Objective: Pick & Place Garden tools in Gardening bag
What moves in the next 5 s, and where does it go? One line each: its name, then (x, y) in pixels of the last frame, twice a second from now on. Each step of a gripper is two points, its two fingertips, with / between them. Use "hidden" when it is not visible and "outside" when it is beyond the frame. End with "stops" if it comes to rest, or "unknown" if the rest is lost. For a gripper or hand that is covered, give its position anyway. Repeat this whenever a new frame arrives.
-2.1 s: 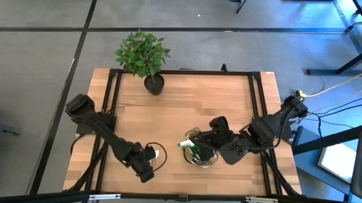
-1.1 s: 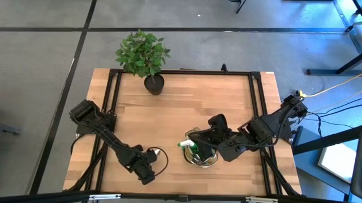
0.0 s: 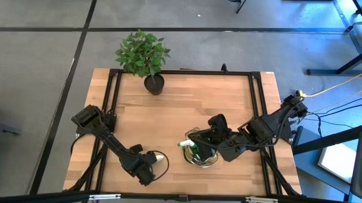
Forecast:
small pruning shears: (156, 160) (166, 147) (171, 130) (171, 126) (170, 127) (173, 138) (185, 147) hidden hidden (193, 155) (193, 155)
dark gardening gloves: (207, 153) (207, 153) (207, 153) hidden hidden hidden hidden hidden hidden (214, 145) (214, 145)
robot's left gripper: (145, 162)/(146, 164) (159, 151)/(160, 153) (169, 133)/(170, 135) (172, 128)/(173, 130) (171, 130)/(170, 131) (175, 143)/(174, 144) (186, 147)/(187, 149) (186, 143)/(186, 145) (188, 143)/(188, 145) (192, 153)/(192, 156) (192, 153)/(193, 155)
robot's right gripper: (191, 139)/(198, 133) (191, 142)/(198, 135) (192, 144)/(198, 138) (193, 145)/(199, 139) (183, 144)/(189, 139) (182, 150)/(187, 144) (184, 156)/(188, 149) (184, 152)/(190, 148) (183, 148)/(190, 146) (193, 148)/(199, 148) (194, 146)/(199, 146)

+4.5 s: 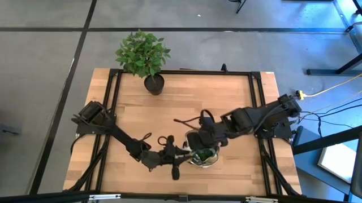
robot's left gripper: (192, 153)/(192, 156) (192, 153)/(193, 155) (192, 152)/(193, 155) (189, 152)/(190, 158) (171, 146)/(174, 152) (169, 148)/(172, 154) (171, 150)/(173, 155) (171, 143)/(174, 148) (174, 141)/(177, 145) (187, 141)/(188, 142) (180, 140)/(182, 141)
robot's right gripper: (193, 148)/(199, 148) (194, 146)/(199, 146) (198, 148)/(198, 148) (199, 148)/(199, 148) (202, 139)/(203, 139) (200, 144)/(200, 144) (201, 139)/(201, 139) (198, 145)/(198, 145) (198, 144)/(198, 144) (199, 145)/(199, 145) (200, 139)/(200, 139)

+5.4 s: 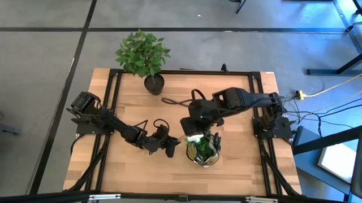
robot's left gripper: (180, 140)/(181, 142) (182, 142)/(183, 144) (183, 137)/(184, 138) (183, 138)/(184, 139) (183, 140)/(184, 141) (182, 142)/(183, 143) (182, 142)/(183, 143) (181, 146)/(182, 147) (180, 149)/(180, 150) (182, 141)/(183, 142) (183, 132)/(185, 133)
robot's right gripper: (192, 131)/(192, 131) (197, 126)/(197, 126) (195, 126)/(195, 126) (193, 127)/(193, 127) (194, 129)/(194, 129) (199, 129)/(199, 129) (212, 138)/(212, 138) (204, 147)/(204, 147) (204, 147)/(204, 147) (209, 144)/(209, 144) (221, 132)/(221, 132)

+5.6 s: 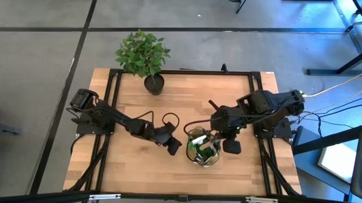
gardening bag: (203, 148) (207, 149) (210, 150) (211, 149) (210, 148) (210, 148) (210, 148) (210, 148) (213, 147) (214, 147) (216, 147)
green spray bottle: (202, 147) (207, 148) (212, 149) (212, 149) (212, 148) (211, 148) (211, 148) (211, 148) (214, 146) hidden hidden
dark gardening gloves: (214, 141) hidden hidden hidden hidden hidden hidden hidden (226, 142) stops
robot's left gripper: (180, 143)/(181, 145) (190, 140)/(190, 141) (204, 143)/(204, 144) (205, 140)/(205, 141) (205, 140)/(205, 141) (205, 141)/(205, 142) (205, 141)/(206, 142) (205, 141)/(205, 142) (201, 138)/(202, 139) stops
robot's right gripper: (218, 139)/(218, 139) (217, 141)/(217, 141) (218, 142)/(218, 142) (221, 144)/(221, 144) (216, 143)/(216, 143) (214, 141)/(214, 141) (211, 143)/(211, 143) (213, 145)/(213, 145) (214, 142)/(214, 142) (212, 147)/(212, 147) (212, 148)/(212, 148)

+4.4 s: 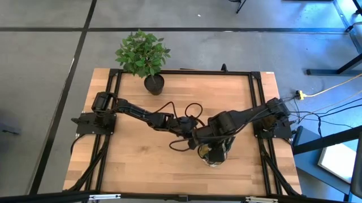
robot's left gripper: (202, 137)/(202, 138) (202, 136)/(202, 137) (203, 135)/(203, 136) (203, 135)/(203, 136) (202, 136)/(203, 137) (202, 136)/(203, 137) (195, 135)/(196, 136) (194, 148)/(194, 149) (205, 146)/(204, 147) (207, 144)/(206, 150) (214, 150)/(213, 156)
robot's right gripper: (212, 145)/(212, 145) (211, 148)/(211, 148) (212, 147)/(212, 147) (211, 147)/(211, 147) (212, 149)/(212, 149) (211, 150)/(212, 148) (210, 154)/(214, 147) (214, 158)/(218, 151) (218, 161)/(223, 154) (218, 162)/(223, 155) (222, 164)/(227, 157)

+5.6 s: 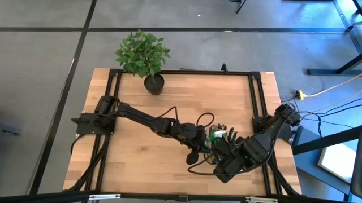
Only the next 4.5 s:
robot's left gripper: (210, 153)/(210, 153) (217, 139)/(217, 140) (209, 144)/(209, 144) (209, 142)/(209, 142) (216, 145)/(216, 145) (214, 147)/(214, 147) (216, 139)/(216, 139) (215, 145)/(215, 145) (214, 144)/(214, 144) (216, 138)/(216, 138)

